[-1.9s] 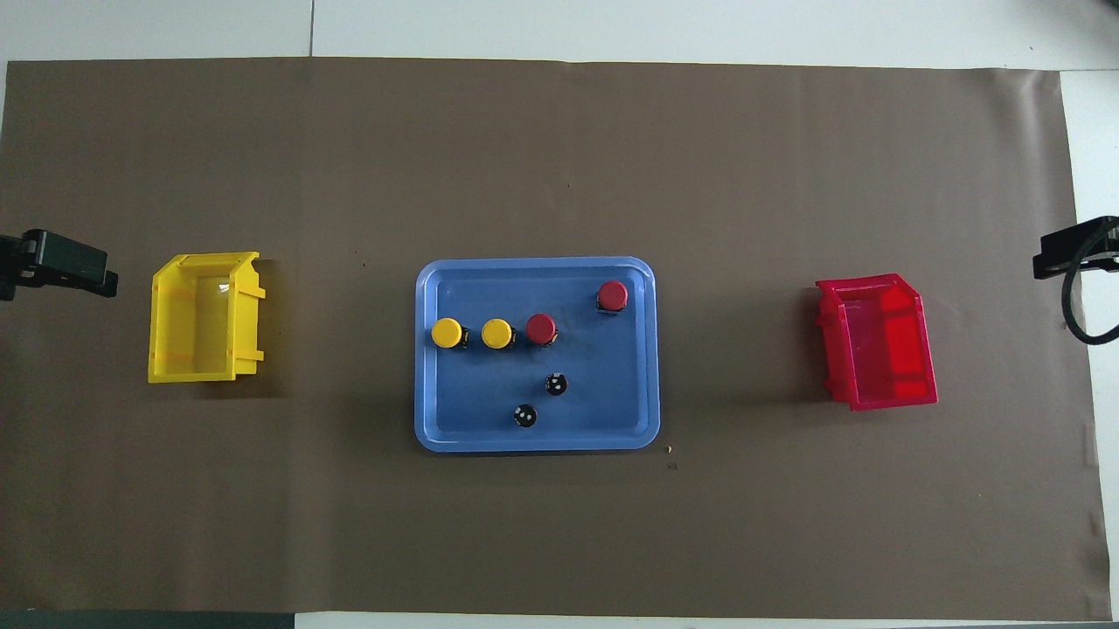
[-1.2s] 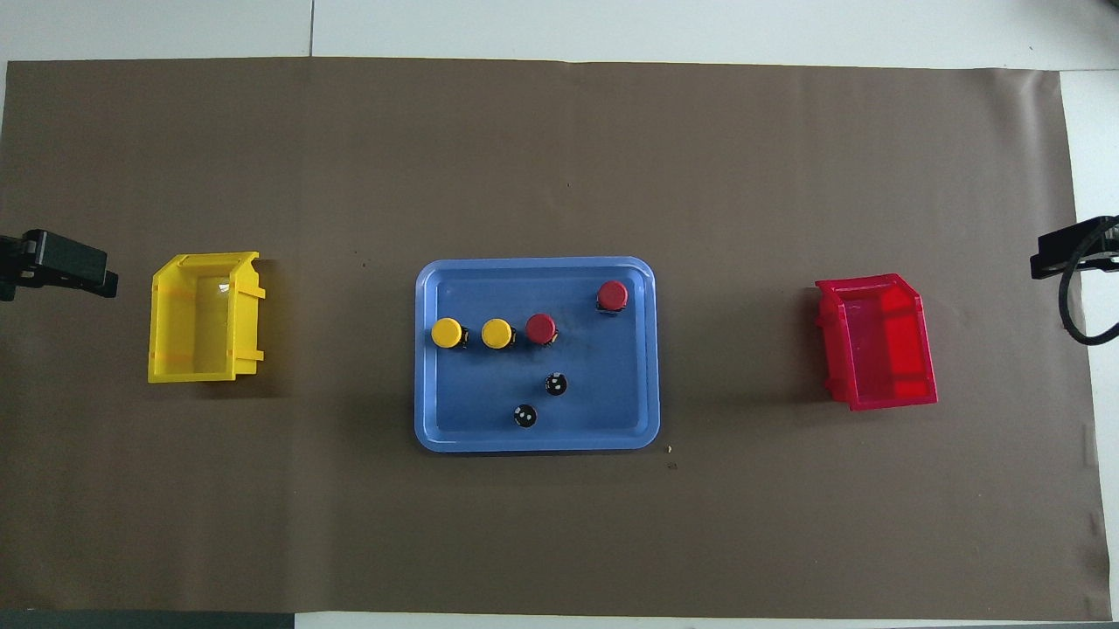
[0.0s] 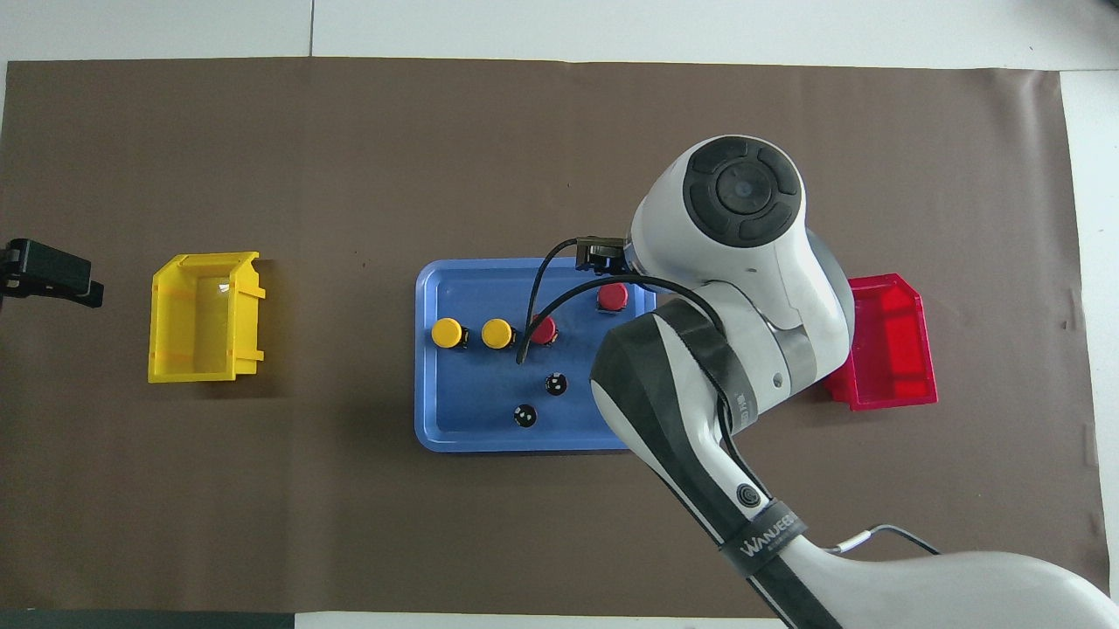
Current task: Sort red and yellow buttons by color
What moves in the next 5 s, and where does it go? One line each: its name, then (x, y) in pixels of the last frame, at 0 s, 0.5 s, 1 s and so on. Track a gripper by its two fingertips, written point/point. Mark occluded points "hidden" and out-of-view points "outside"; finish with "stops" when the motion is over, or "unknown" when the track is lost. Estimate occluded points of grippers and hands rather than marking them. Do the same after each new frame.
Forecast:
red button: (612, 297) (612, 297) hidden hidden (775, 264) hidden hidden hidden hidden hidden (878, 370)
yellow button: (449, 334) (449, 334) (449, 334) (449, 334) (449, 334) (449, 334) (449, 334) (449, 334) (449, 334) (450, 332) (403, 324)
robot's left gripper: (90, 293)/outside (108, 307)/(13, 313) (306, 311)/(224, 320) (404, 297)/(335, 305) (443, 309)/(376, 313) (459, 315)/(394, 317) (475, 330)/(411, 331) (467, 337)/(417, 338) (463, 332)/(426, 334) (463, 331)/(433, 333) (446, 318)/(419, 322)
robot's right gripper: (679, 272)/(606, 264) (655, 289)/(598, 284) (635, 294)/(584, 290) (628, 295)/(601, 293) (706, 264)/(676, 264) (920, 306)/(889, 311) (915, 340)/(886, 345) (903, 356)/(876, 361) (897, 357)/(870, 362) (907, 354)/(863, 362) (940, 327)/(889, 336)

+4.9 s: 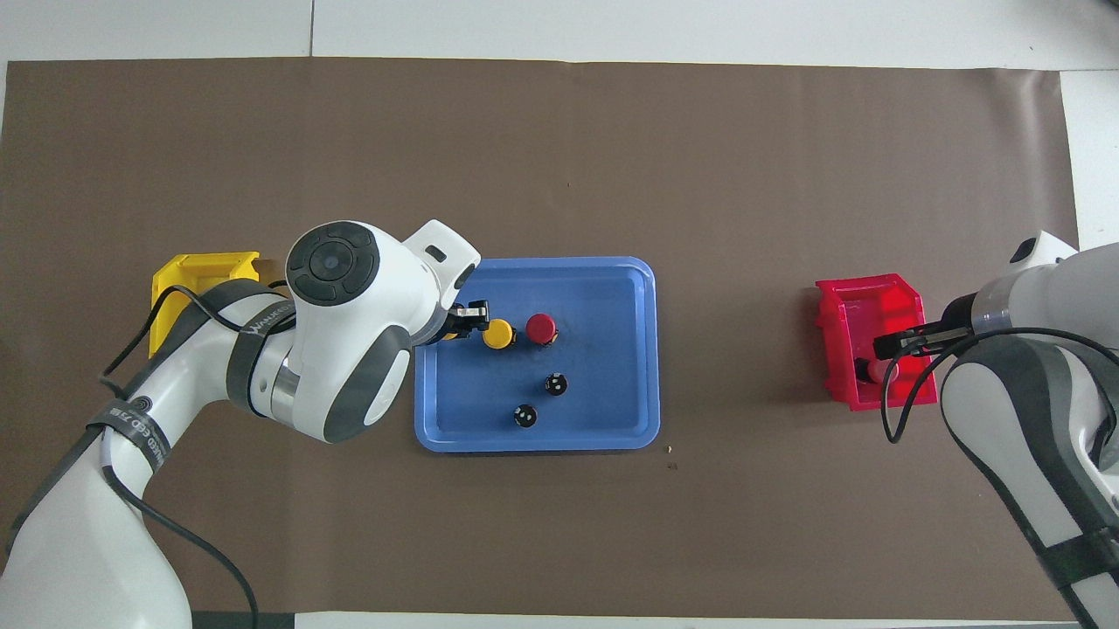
red button: (542, 328) (542, 328) (542, 328) hidden hidden hidden hidden hidden (750, 274) (875, 286) (889, 305)
yellow button: (453, 327) (257, 318) (175, 321) (180, 326) (188, 331) (191, 338) (195, 343) (198, 346) (198, 346) (198, 346) hidden
robot's left gripper: (461, 324)/(435, 327) (290, 306)/(261, 310) (168, 322)/(139, 323) (195, 325)/(168, 325) (205, 330)/(178, 330) (207, 335)/(181, 335) (207, 344)/(181, 344) (208, 345)/(182, 346) (218, 345)/(176, 345) (188, 328)/(149, 329) (314, 306)/(255, 316)
robot's right gripper: (929, 339)/(881, 348) (847, 294)/(785, 297) (618, 317)/(559, 310) (578, 323)/(522, 318) (573, 319)/(521, 316) (570, 321)/(525, 319) (564, 326)/(521, 324) (561, 321)/(532, 319) (701, 266)/(668, 268) (928, 277)/(895, 283) (909, 294)/(879, 300)

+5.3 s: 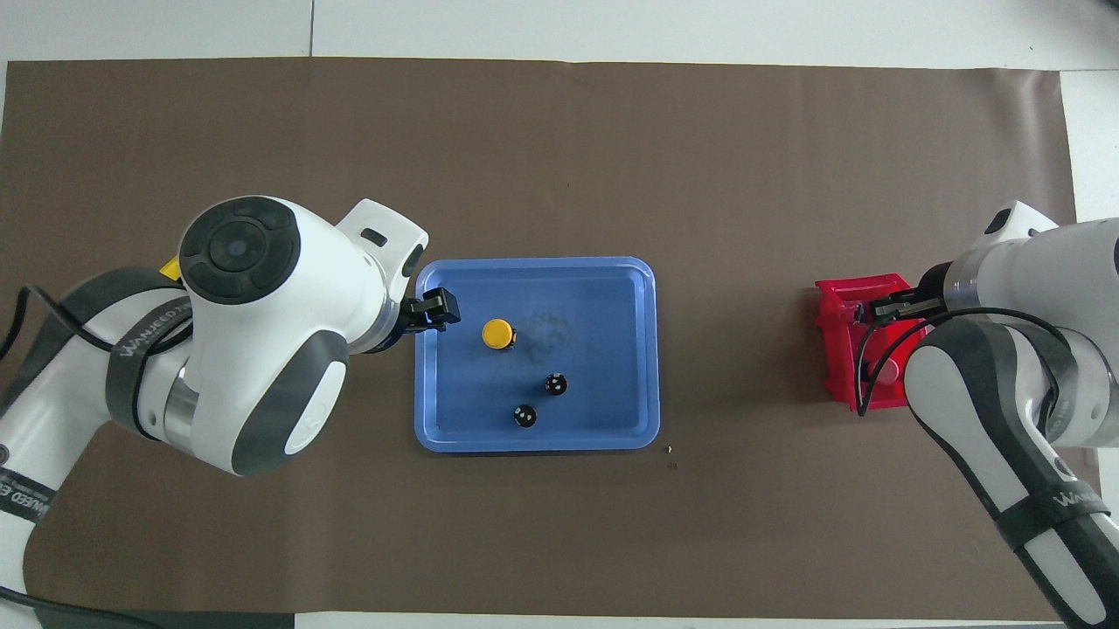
yellow button: (498, 334) hidden hidden hidden (498, 334) (498, 334) (498, 334) (406, 311) (247, 274) (174, 271) (181, 284)
robot's left gripper: (435, 319)/(367, 337) (508, 333)/(447, 350) (537, 348)/(479, 361) (522, 330)/(465, 342) (511, 316)/(457, 329) (515, 317)/(462, 330) (505, 324)/(480, 330) (478, 319)/(454, 325) (258, 262)/(228, 266) (167, 259)/(140, 261) (193, 268)/(167, 273)
robot's right gripper: (899, 302)/(870, 309) (892, 305)/(864, 311) (893, 306)/(860, 313) (905, 298)/(865, 308) (968, 271)/(911, 286) (1079, 288)/(995, 301) (1107, 299)/(1014, 302) outside/(1031, 304) outside/(1033, 303) (1109, 299)/(1016, 303) (1109, 299)/(1016, 303)

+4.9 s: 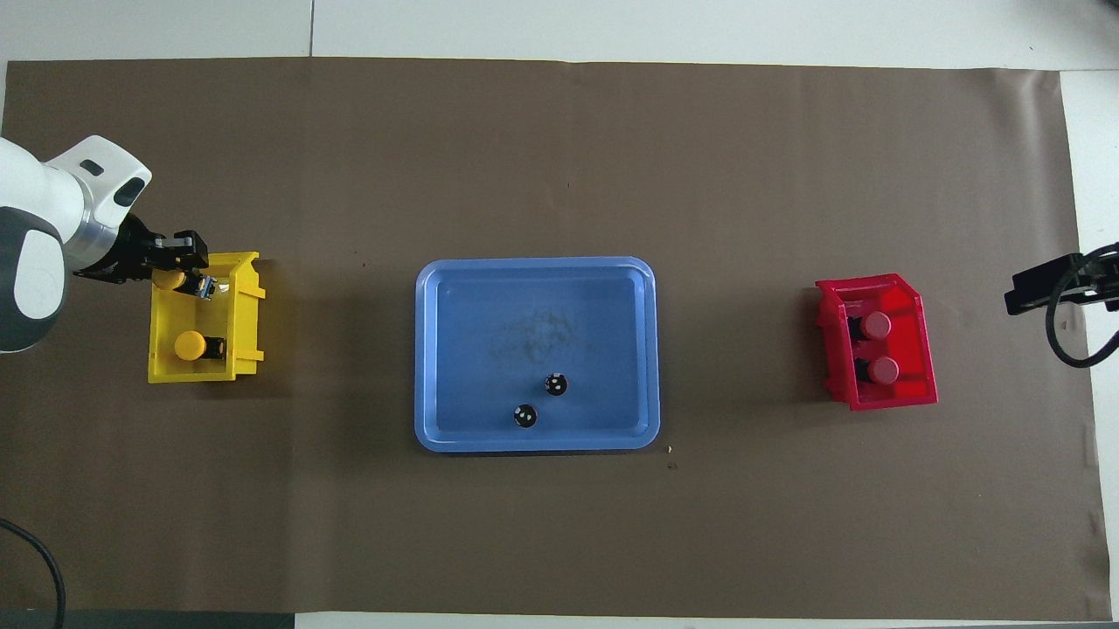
yellow button: (180, 281) (182, 292) (188, 299) (197, 306) (201, 308) (201, 308) (201, 308) (201, 307) (200, 300) (210, 299) (210, 299)
robot's left gripper: (194, 268)/(167, 273) (195, 280)/(170, 285) (202, 288)/(177, 294) (211, 295)/(187, 300) (214, 297)/(190, 303) (215, 297)/(191, 303) (215, 297)/(191, 303) (216, 297)/(190, 303) (211, 290)/(182, 297) (202, 279)/(159, 289) (183, 247)/(108, 263)

